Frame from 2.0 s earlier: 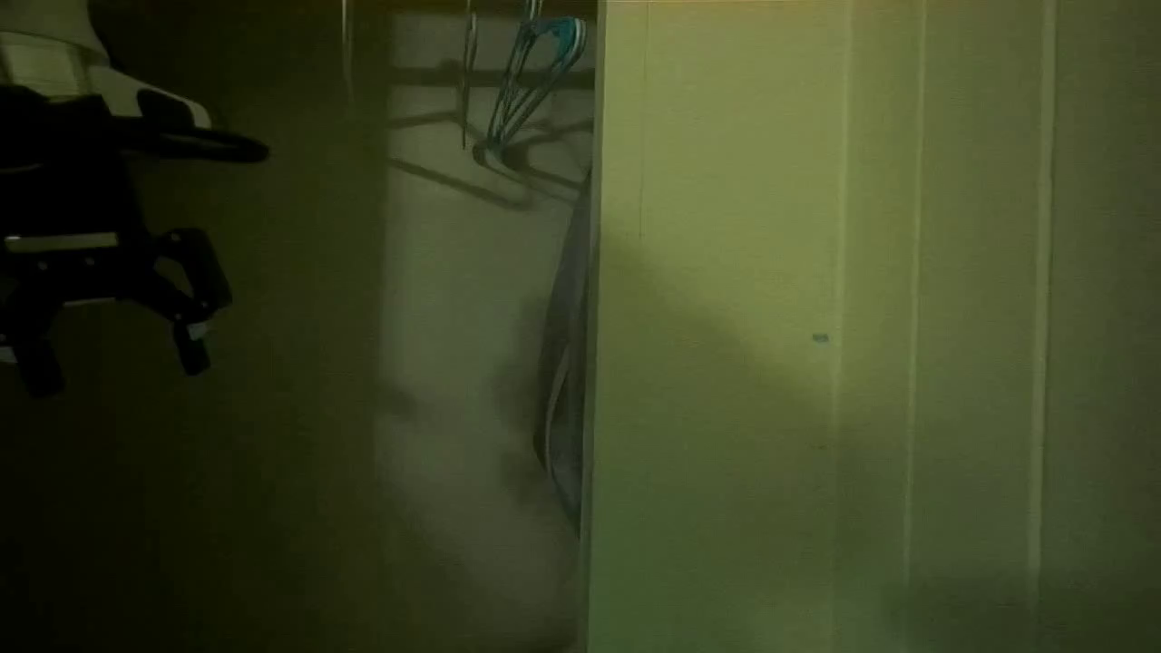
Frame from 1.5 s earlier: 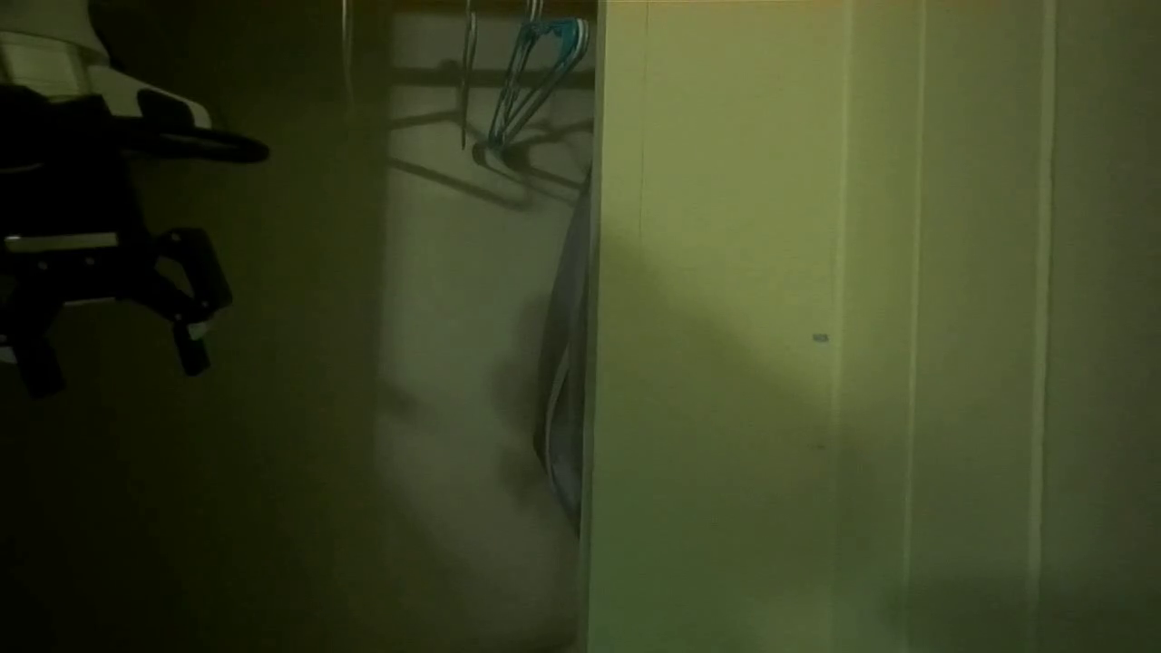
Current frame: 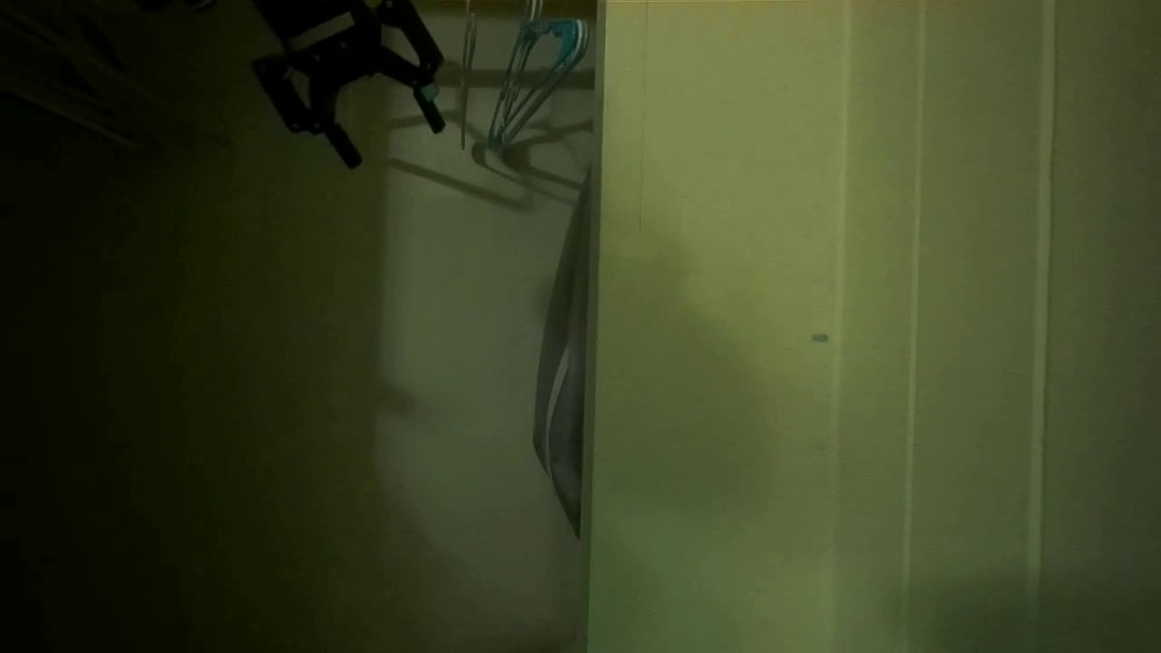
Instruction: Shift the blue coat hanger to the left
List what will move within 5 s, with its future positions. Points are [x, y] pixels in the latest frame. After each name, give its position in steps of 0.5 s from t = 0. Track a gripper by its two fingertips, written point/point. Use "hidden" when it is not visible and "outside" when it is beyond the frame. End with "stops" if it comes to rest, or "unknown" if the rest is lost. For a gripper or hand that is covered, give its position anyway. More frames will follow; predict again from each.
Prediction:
gripper: [438, 131]/[361, 163] [446, 125]/[372, 159] [531, 61]/[461, 101] [559, 44]/[491, 85] [559, 35]/[492, 77] outside/[503, 41] [572, 9]/[509, 48] [576, 25]/[513, 58] [565, 23]/[499, 50] [558, 28]/[498, 48] [544, 50]/[519, 59]

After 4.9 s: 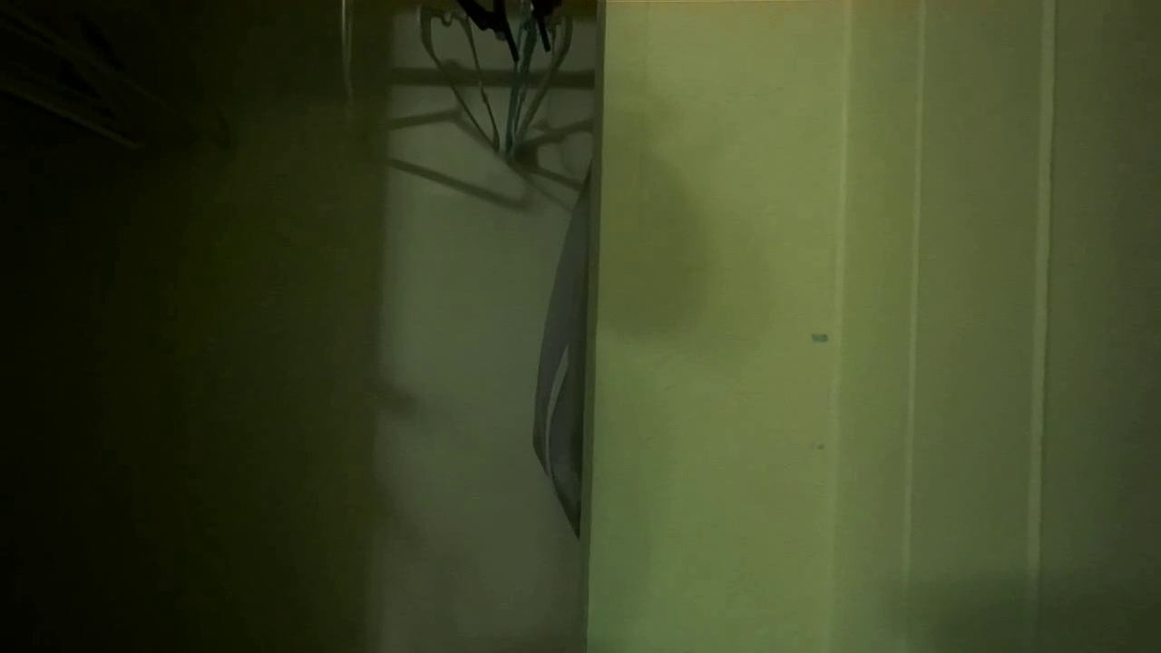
blue coat hanger: [521, 65] [550, 65] [541, 61] [530, 55] [476, 59] [410, 64] [345, 69] [294, 73] [221, 33] hidden [265, 40]
gripper: [546, 49]/[516, 59] [532, 49]/[527, 50] [514, 7]/[509, 9] outside outside outside outside outside outside outside outside

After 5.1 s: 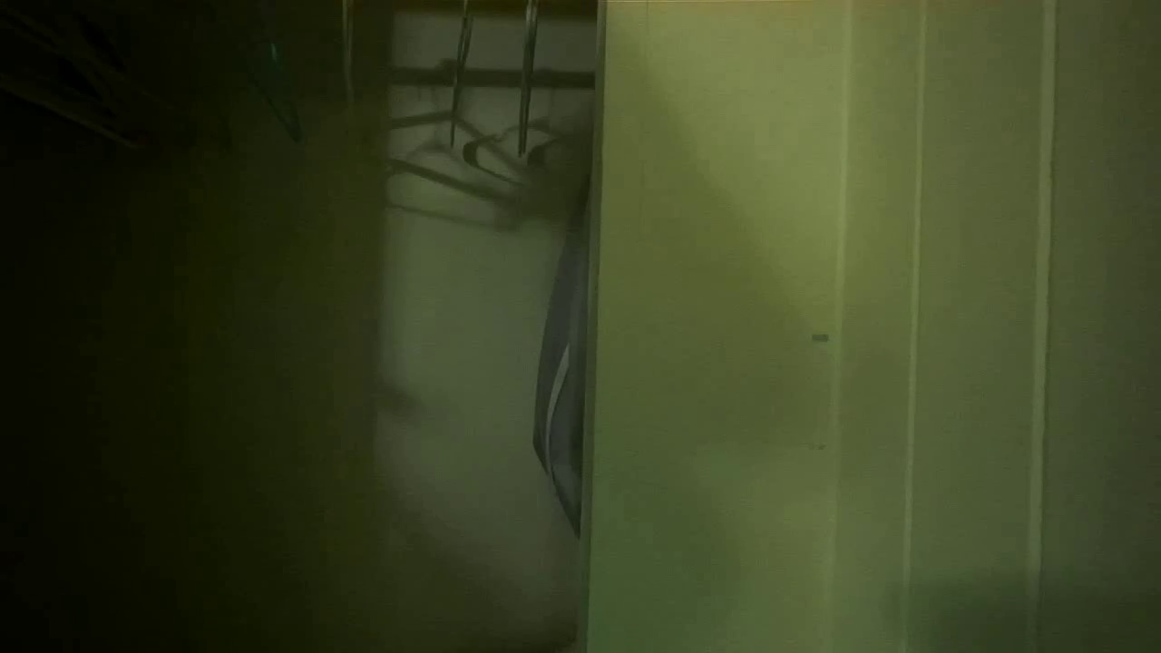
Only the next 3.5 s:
blue coat hanger: [265, 40] [277, 45] [295, 41] [309, 36] [305, 38] [295, 42] stops
white coat hanger: [346, 40] [346, 40] [346, 40] [347, 40] [349, 41] [347, 44] [332, 44] [323, 44]
gripper: outside outside outside outside outside [238, 16]/[232, 14] outside outside

